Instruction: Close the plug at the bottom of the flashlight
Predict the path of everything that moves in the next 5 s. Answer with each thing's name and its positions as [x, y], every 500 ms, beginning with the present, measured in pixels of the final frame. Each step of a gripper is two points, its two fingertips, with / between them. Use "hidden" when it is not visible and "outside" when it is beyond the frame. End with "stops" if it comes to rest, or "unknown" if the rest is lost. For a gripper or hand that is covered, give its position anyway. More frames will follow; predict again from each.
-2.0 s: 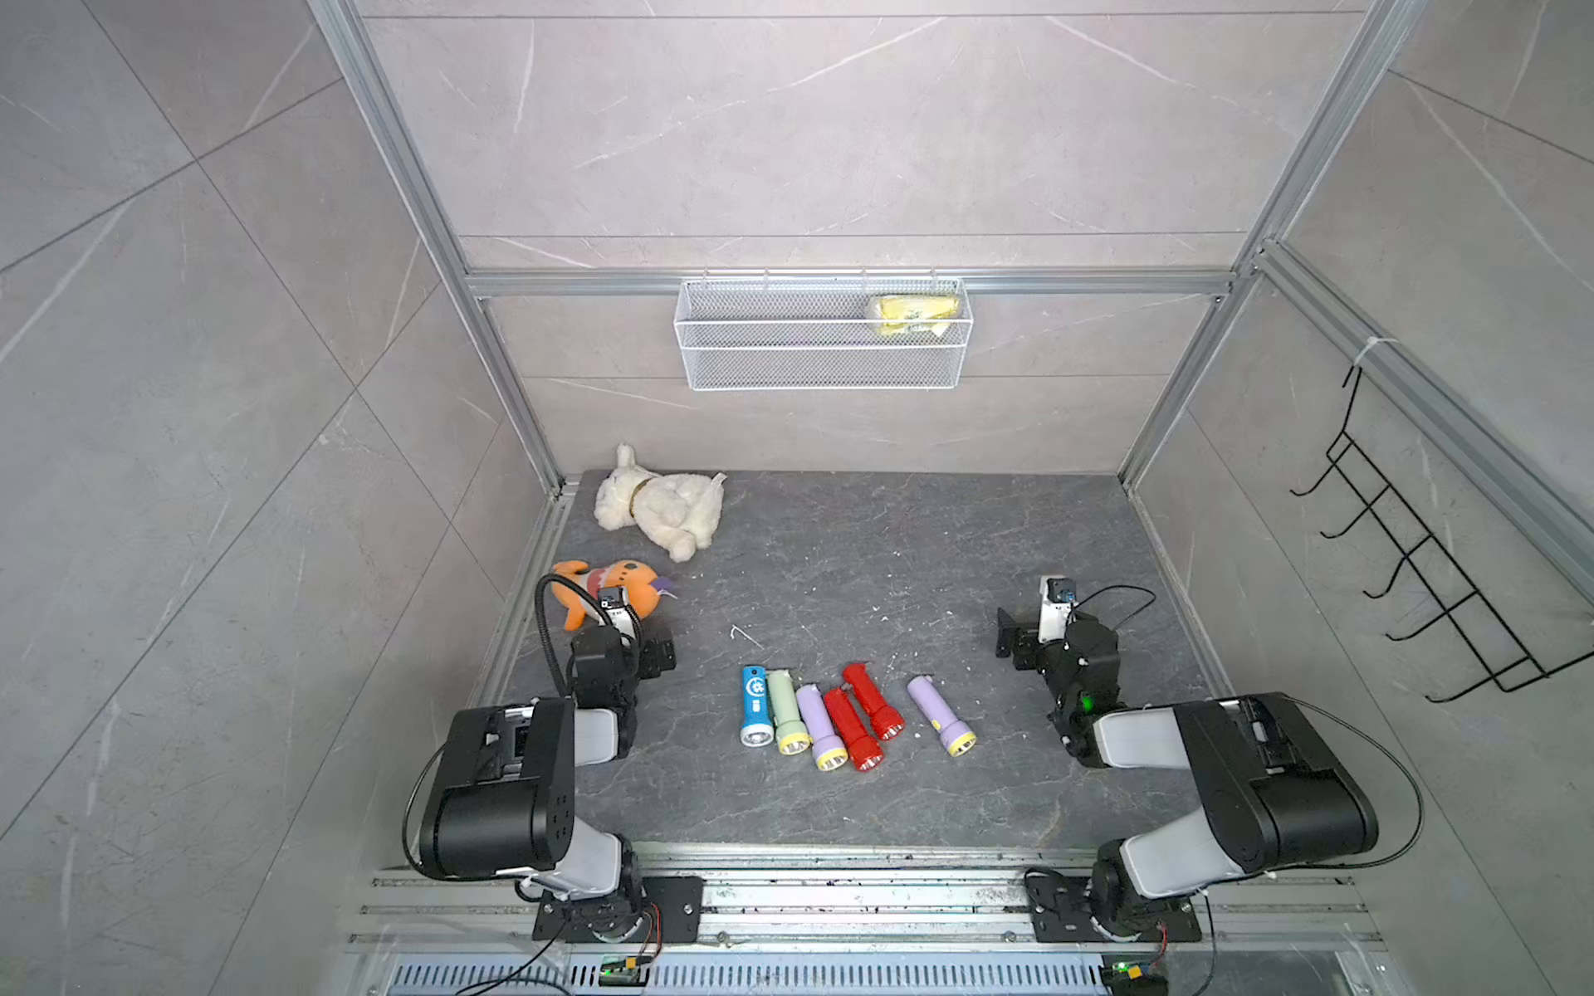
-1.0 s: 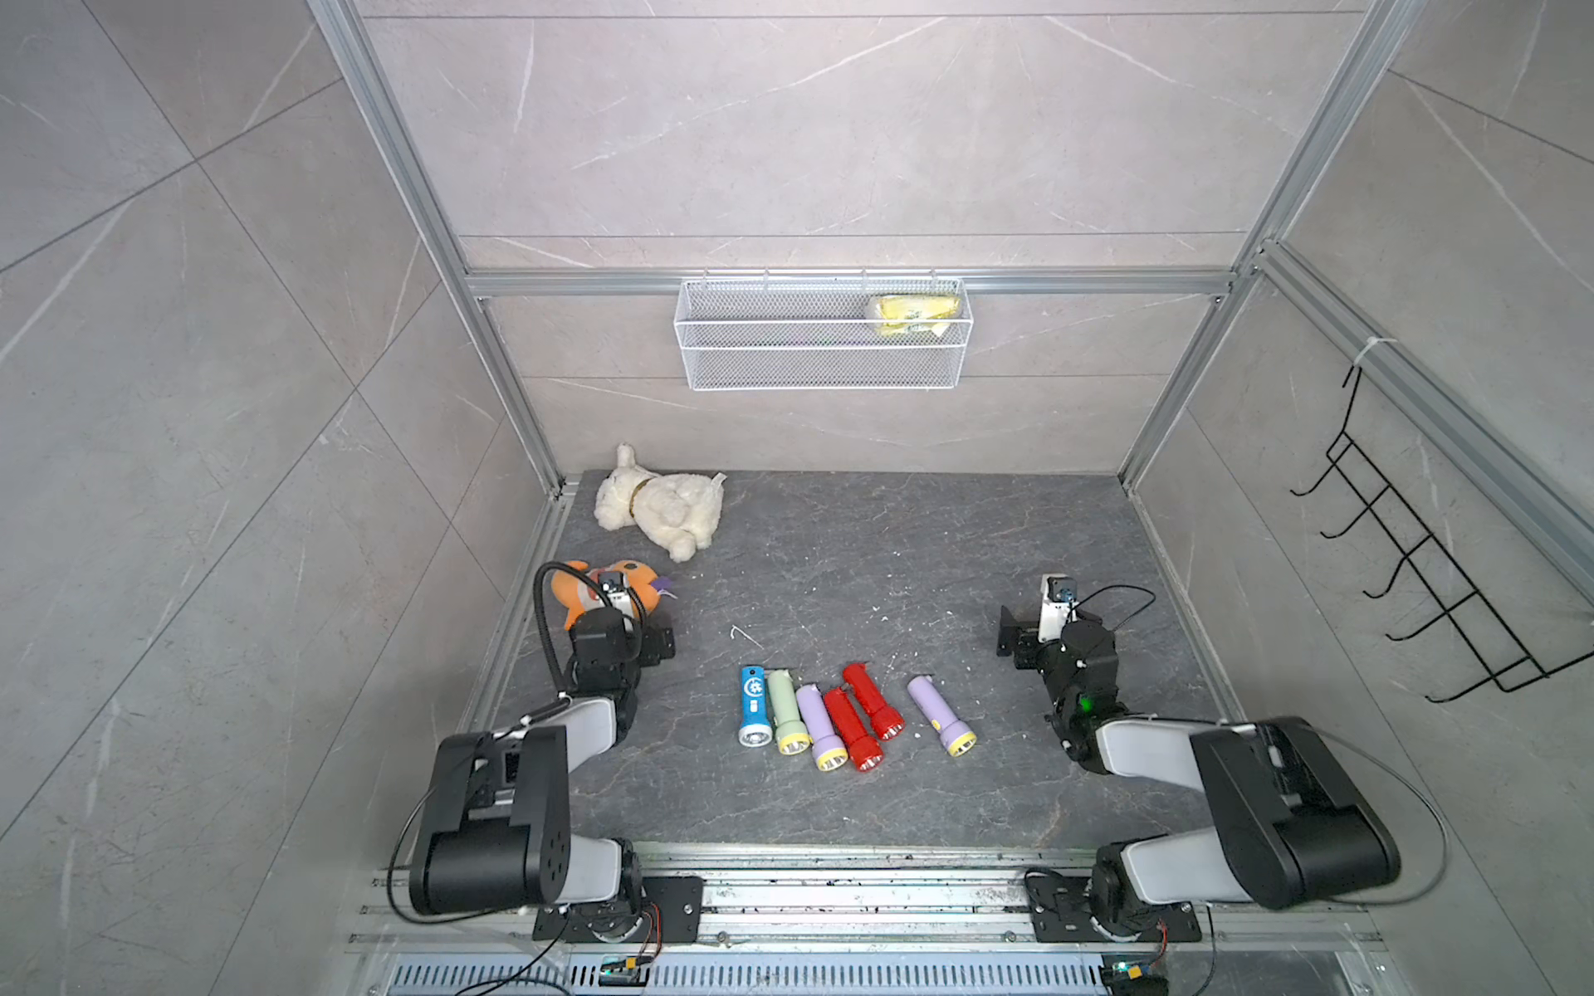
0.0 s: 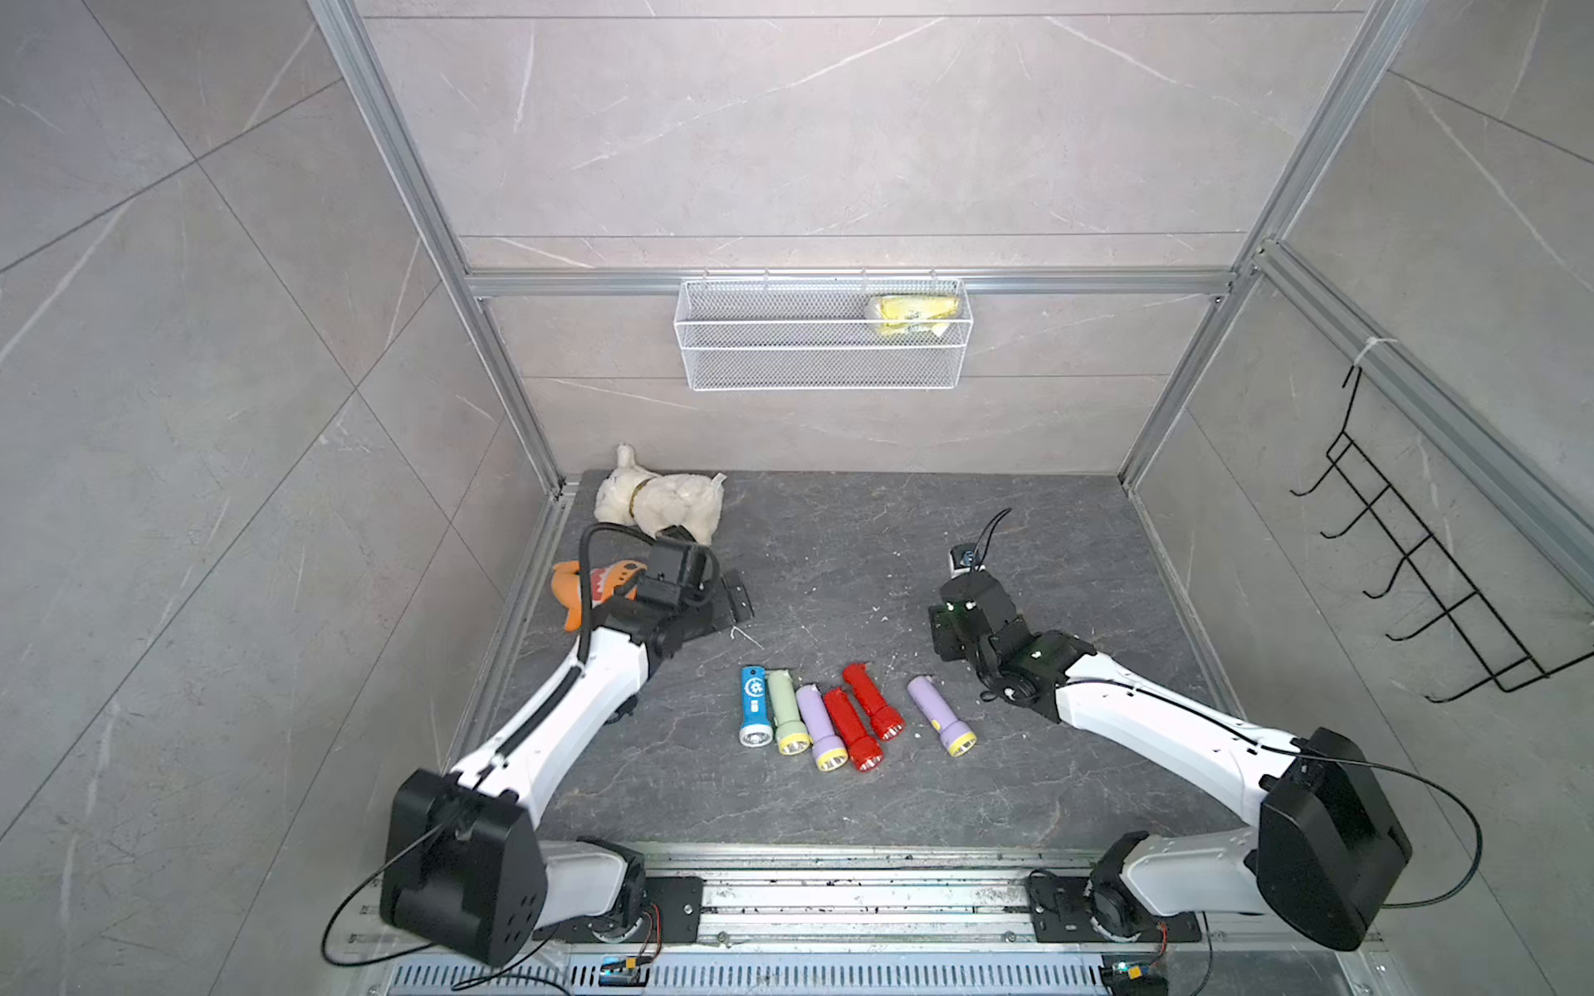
blue flashlight: [755, 705] [755, 705] [755, 705] [755, 705] [753, 705] [746, 691] [742, 640] [760, 598] [779, 593] [798, 588] [807, 592]
robot's left gripper: [687, 614]/[743, 595] [698, 722]/[747, 701] [726, 706]/[765, 695] [723, 715]/[766, 705] [731, 716]/[762, 710] [731, 708]/[753, 705] [716, 630]/[740, 630] [753, 604]/[775, 615] [822, 647]/[833, 670] [818, 623]/[825, 646] [820, 587]/[823, 609]
robot's right gripper: [940, 610]/[982, 603] [920, 599]/[947, 593] [920, 606]/[953, 598] [923, 608]/[962, 600] [929, 606]/[969, 598] [932, 606]/[969, 599] [941, 598]/[978, 593] [937, 594]/[971, 587] [855, 580]/[875, 557] [874, 549]/[871, 526] [840, 527]/[838, 505]

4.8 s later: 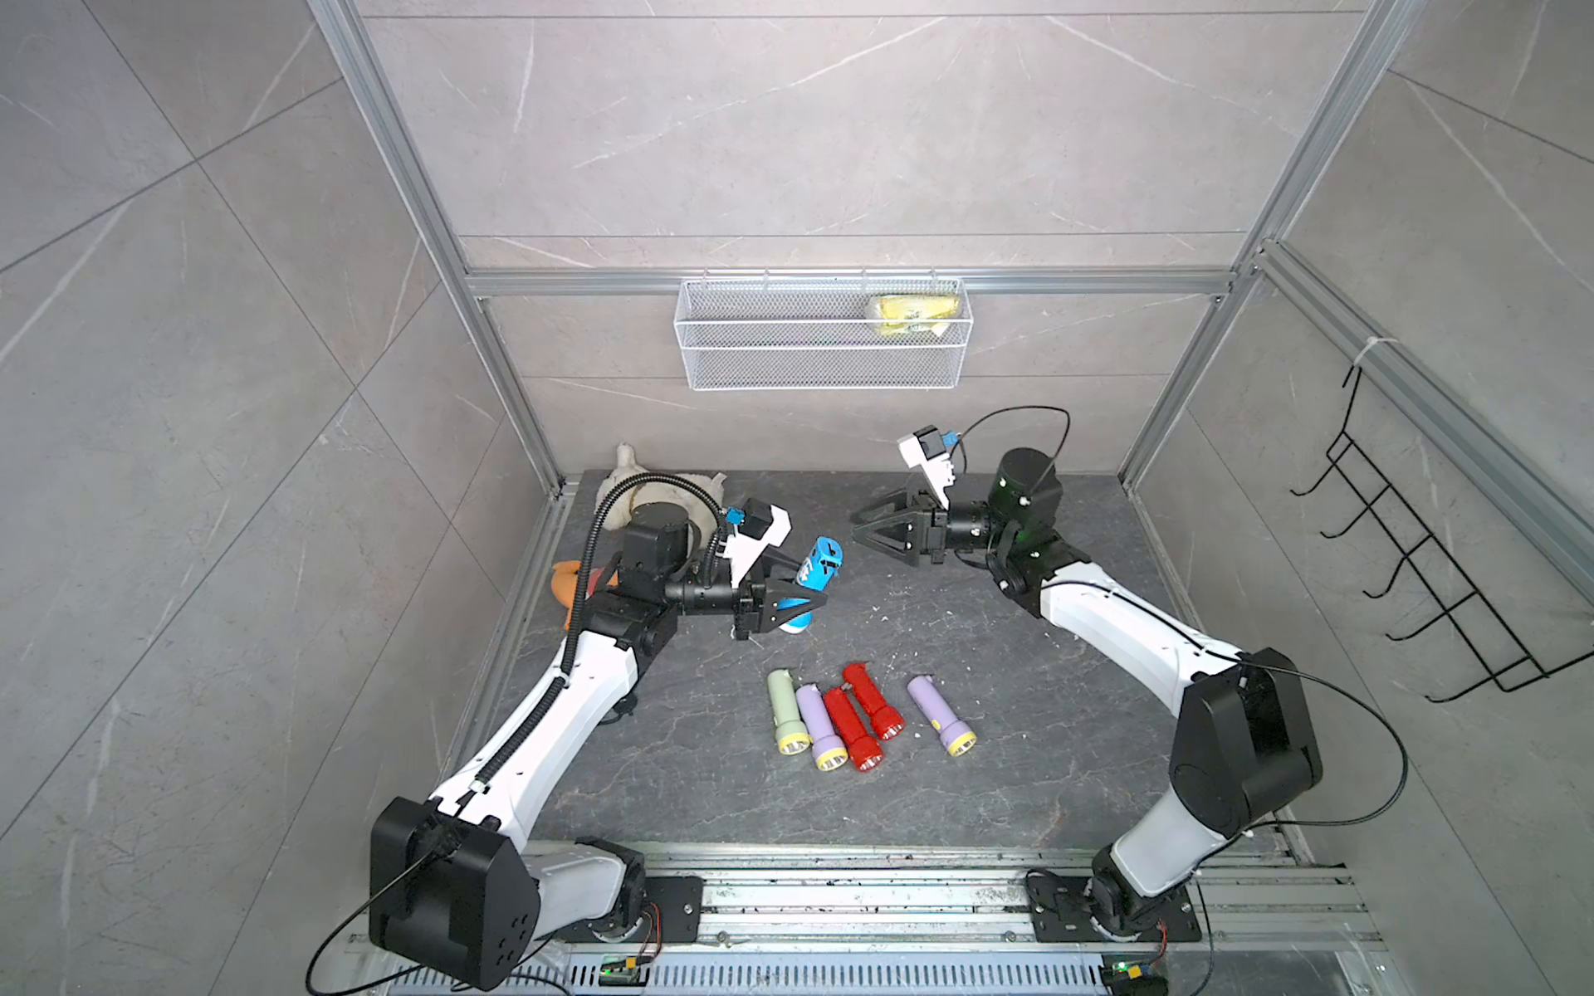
blue flashlight: [809, 585] [803, 602] [802, 611] stops
robot's left gripper: [820, 579]/[825, 600] [816, 601]/[815, 623] [816, 606]/[813, 628] stops
robot's right gripper: [854, 534]/[849, 517] [837, 540]/[832, 515] [826, 568]/[819, 536] [819, 583]/[812, 550] [818, 585]/[810, 555] [815, 580]/[806, 553] [811, 575]/[804, 560] [812, 579]/[800, 557] [812, 576]/[803, 563] [819, 535]/[806, 530] [860, 487]/[871, 478]

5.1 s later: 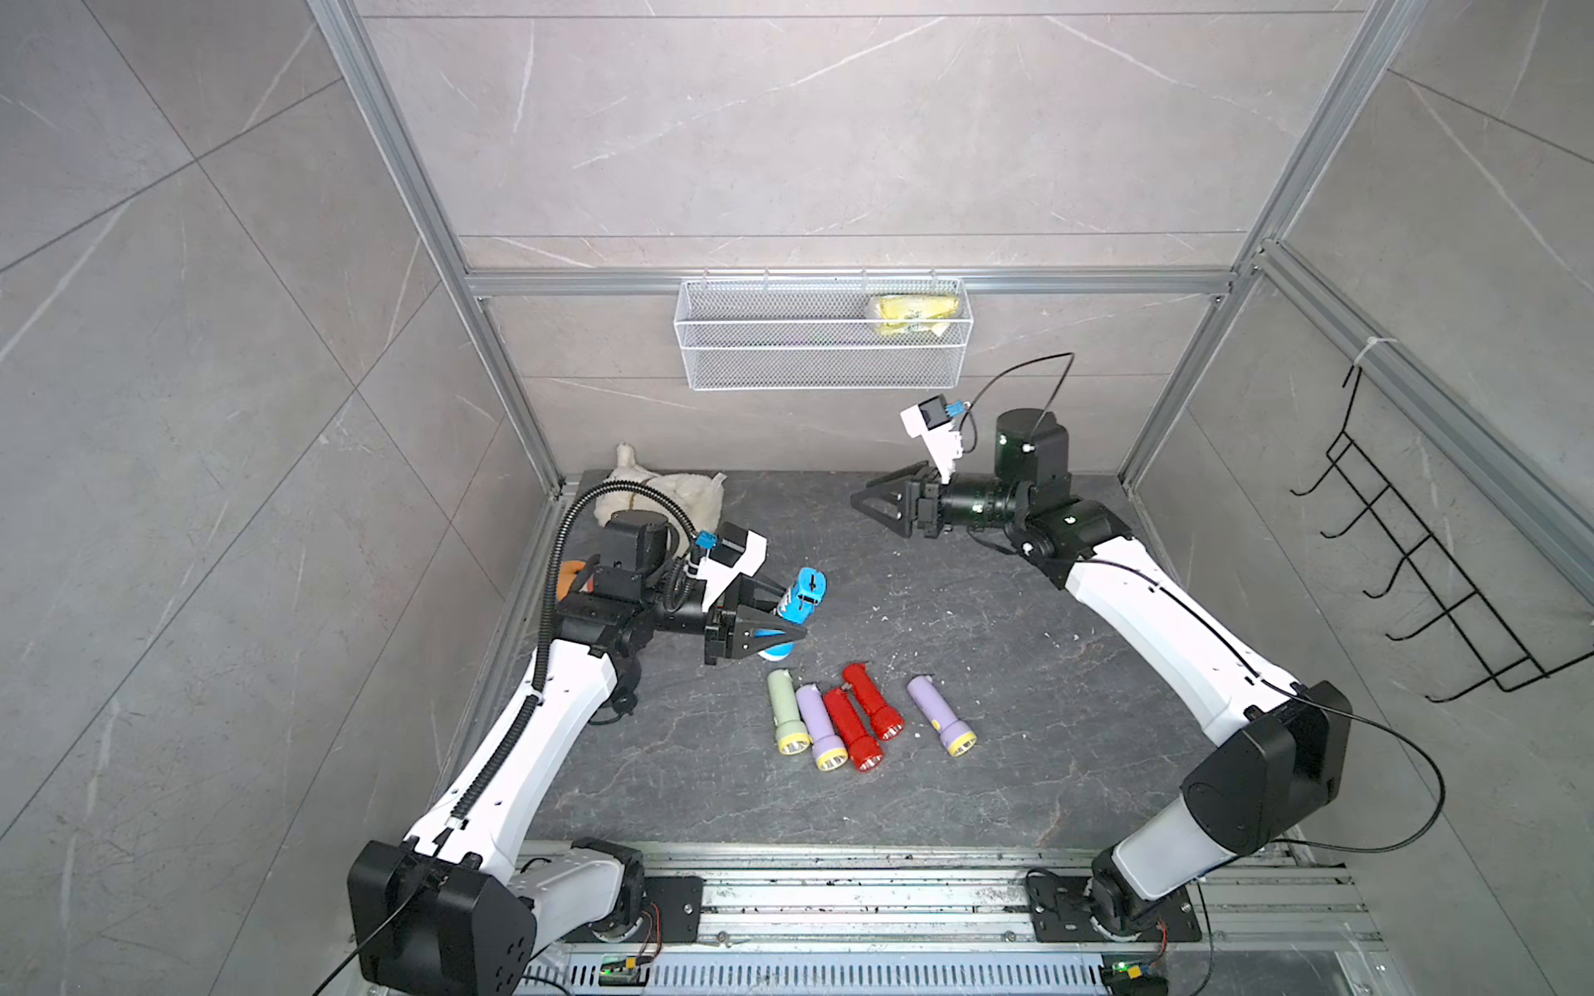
robot's right gripper: [852, 500]/[866, 487] [828, 552]/[842, 526] [816, 583]/[817, 555] [807, 600]/[808, 575] [804, 593]/[805, 568] [808, 585]/[807, 565] [807, 591]/[806, 571] [808, 583]/[807, 574] [807, 578]/[807, 574] [823, 566]/[823, 547] [813, 586]/[809, 569]

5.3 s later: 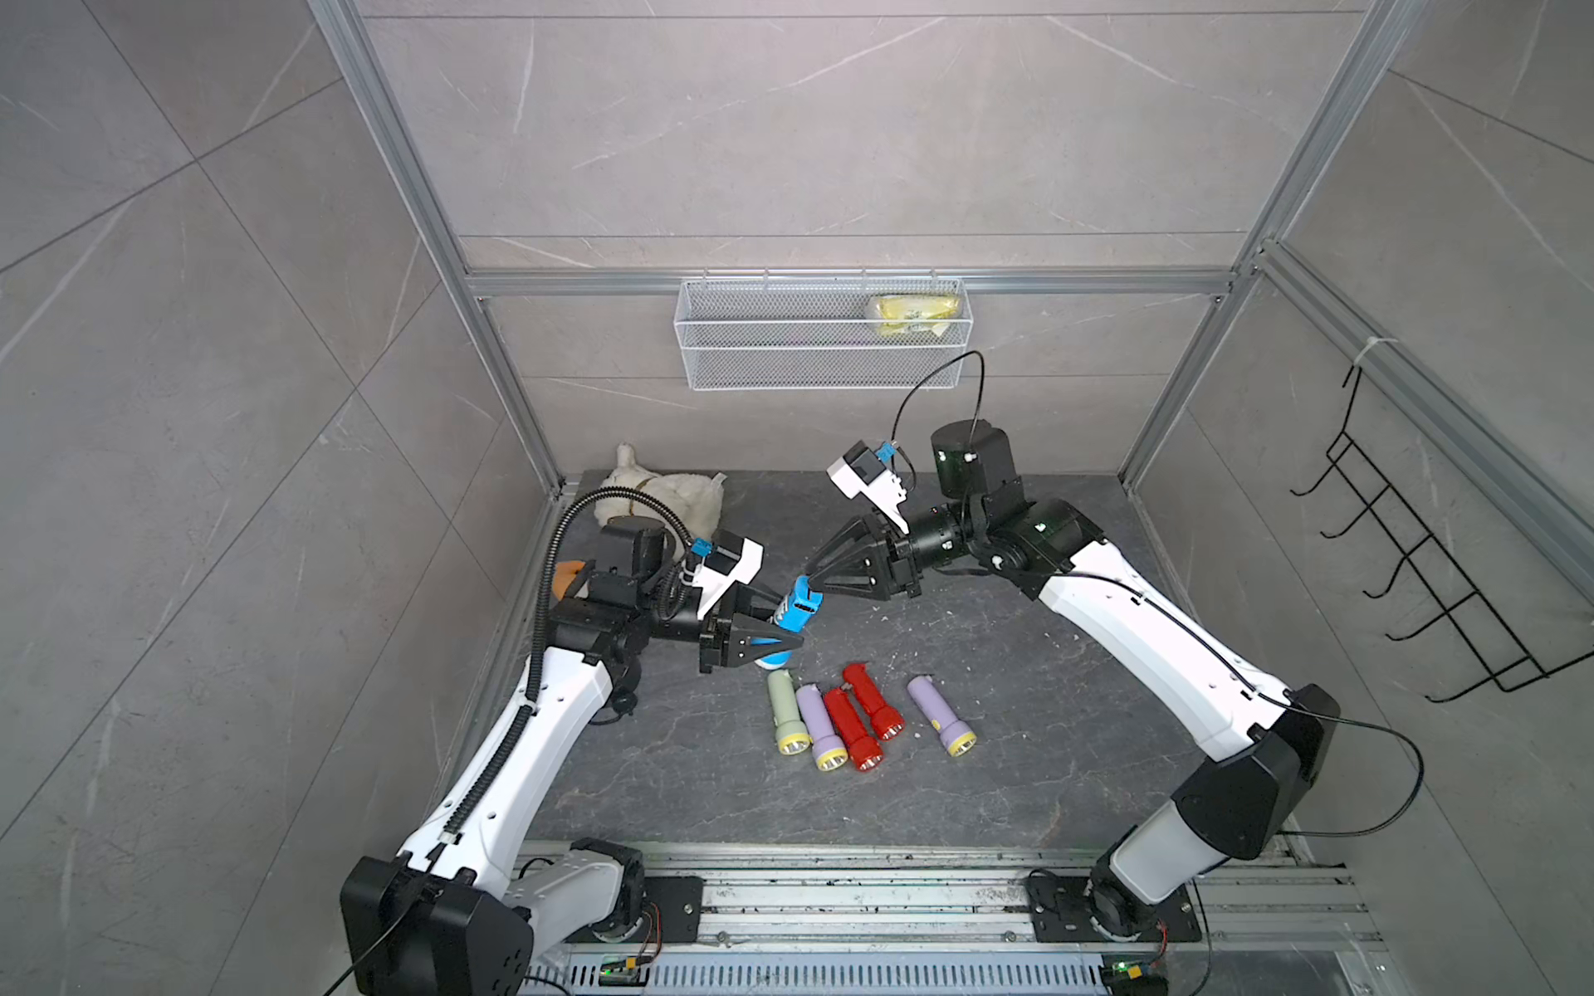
blue flashlight: [790, 622] [790, 624] [790, 625] [787, 581] [751, 548] [755, 576] [765, 593] stops
robot's left gripper: [803, 616]/[801, 641] [803, 616]/[801, 641] [802, 617]/[800, 643] [801, 589]/[804, 612] [746, 538]/[765, 538] [747, 575]/[766, 572] [747, 599]/[786, 593] [725, 571]/[784, 563] [710, 557]/[754, 552] [748, 717]/[799, 712] [748, 728]/[796, 723]
robot's right gripper: [809, 585]/[805, 571] [804, 584]/[802, 577] [804, 580]/[803, 575] [846, 518]/[852, 509] [918, 534]/[938, 527] [932, 554]/[952, 548] [933, 558]/[954, 551] [932, 562]/[953, 555] [937, 565]/[958, 559] [912, 576]/[933, 568] [910, 587]/[930, 579]

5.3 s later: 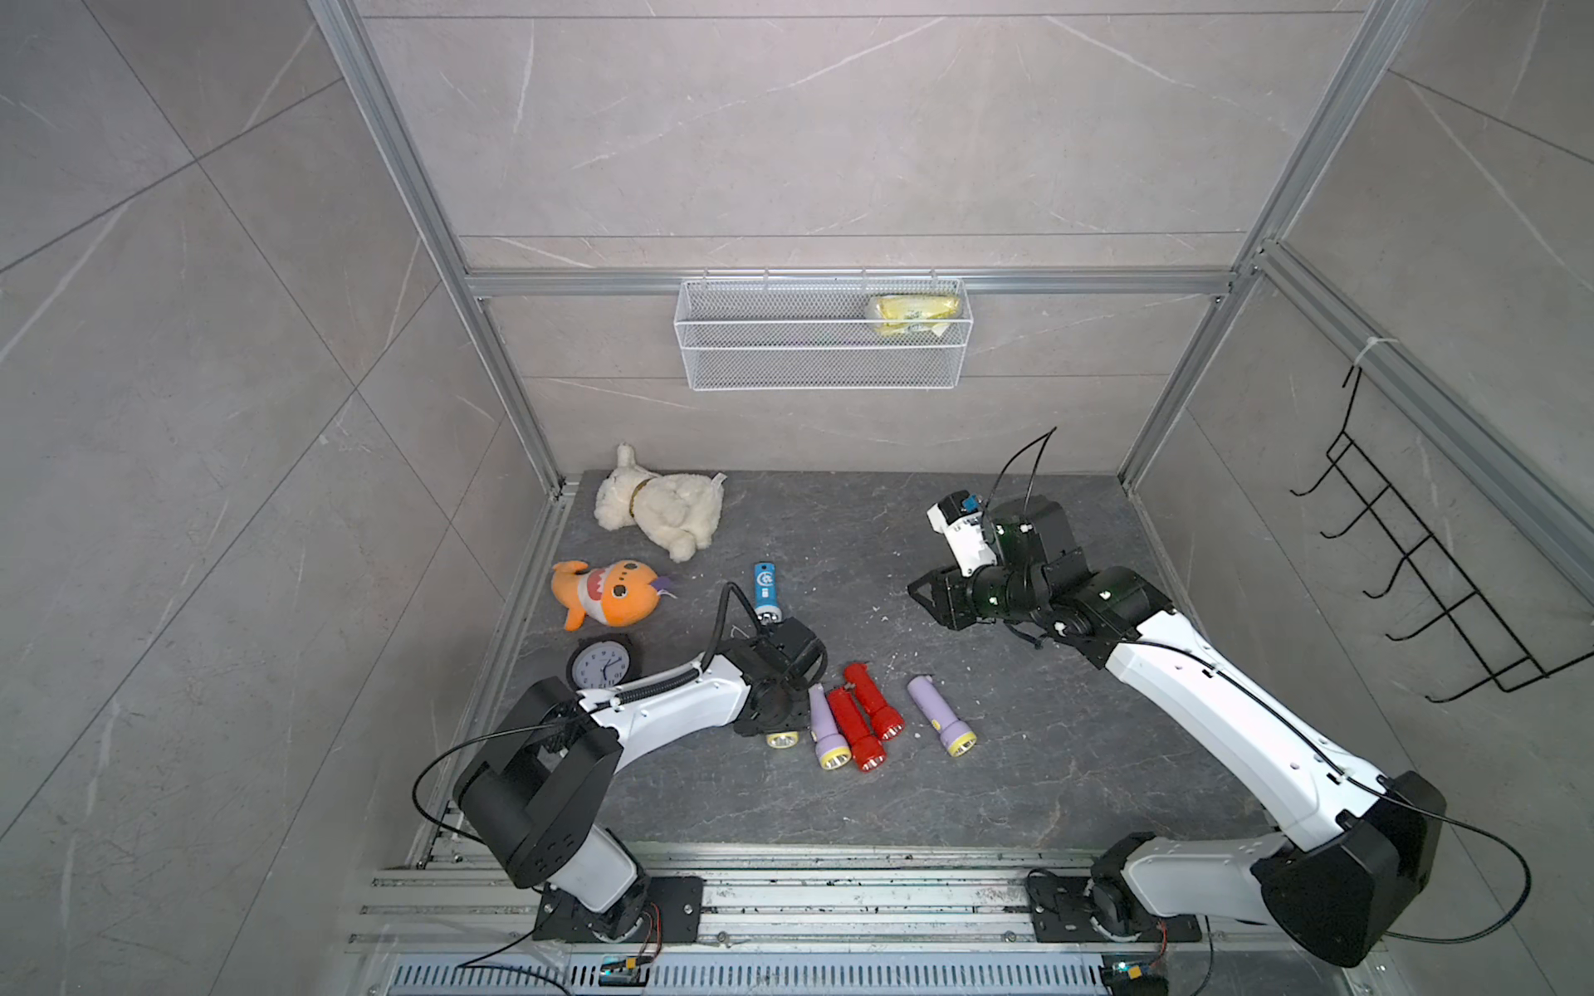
pale green flashlight: [782, 710] [767, 712] [755, 710] [764, 672] [774, 644] [788, 634] [803, 624] stops
robot's left gripper: [765, 718]/[798, 715] [736, 722]/[784, 722] [745, 713]/[783, 715] [753, 692]/[774, 695] [789, 615]/[807, 628] [821, 599]/[829, 622] [819, 605]/[825, 629] stops
robot's right gripper: [910, 590]/[930, 582] [904, 597]/[923, 589] [905, 602]/[924, 594] [904, 600]/[923, 592] [874, 572]/[889, 562] [854, 504]/[852, 497] [835, 574]/[836, 560] [834, 591]/[835, 577] [835, 586]/[834, 578] stops

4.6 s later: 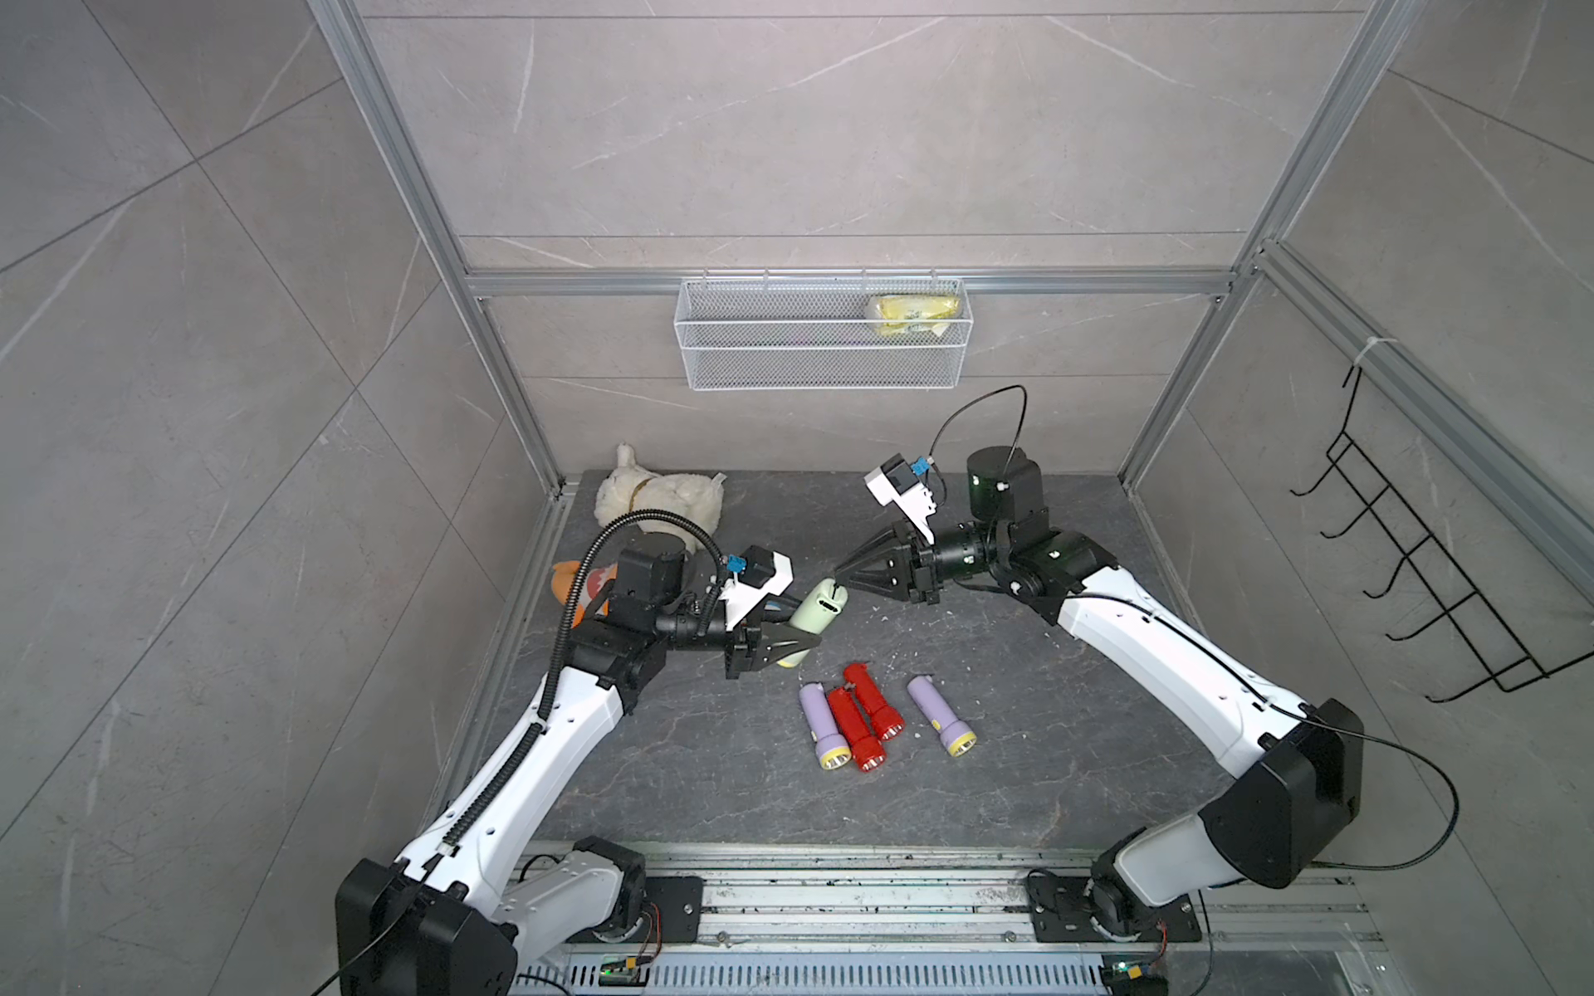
pale green flashlight: [812, 622] [813, 622] [814, 622] [814, 622] [814, 626] [813, 624] [813, 605] [807, 578] [816, 605] stops
robot's left gripper: [814, 614]/[818, 640] [817, 613]/[819, 641] [817, 614]/[820, 641] [817, 614]/[819, 642] [817, 618]/[819, 645] [816, 619]/[819, 646] [815, 567]/[825, 586] [804, 580]/[824, 577] [800, 610]/[820, 605] stops
robot's right gripper: [836, 579]/[835, 572] [835, 582]/[833, 569] [839, 568]/[839, 553] [837, 587]/[835, 572] [833, 590]/[832, 582] [836, 581]/[834, 567] [879, 542]/[887, 534] [944, 532]/[962, 525] stops

